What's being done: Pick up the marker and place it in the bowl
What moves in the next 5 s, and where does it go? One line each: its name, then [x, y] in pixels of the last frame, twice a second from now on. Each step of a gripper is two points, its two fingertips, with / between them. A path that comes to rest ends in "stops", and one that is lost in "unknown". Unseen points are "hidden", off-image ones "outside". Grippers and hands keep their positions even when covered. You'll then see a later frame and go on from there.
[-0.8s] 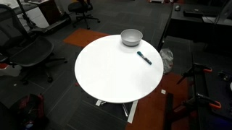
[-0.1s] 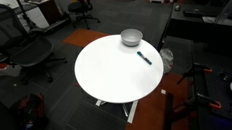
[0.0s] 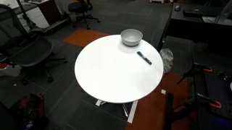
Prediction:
gripper: outside [208, 1]/[210, 6] [186, 18]/[177, 23] [174, 27]/[161, 31] [165, 35]/[153, 39] [161, 41]/[149, 46] [152, 44]/[141, 49] [149, 47]/[138, 51] [148, 51]/[138, 55] [149, 56]/[139, 60] [146, 58]/[141, 60]

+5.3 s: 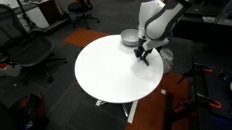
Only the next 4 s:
green marker: [143, 58] [140, 54] [137, 41] [135, 32] [133, 30] [131, 32] [129, 38] stops
gripper: [144, 58]/[142, 59] [141, 54]/[138, 55] [138, 39]/[135, 40] [136, 30]/[133, 30] [134, 29]/[131, 29] [133, 29]/[130, 29] [134, 30]/[128, 29] [137, 28]/[125, 26] [137, 28]/[125, 27]

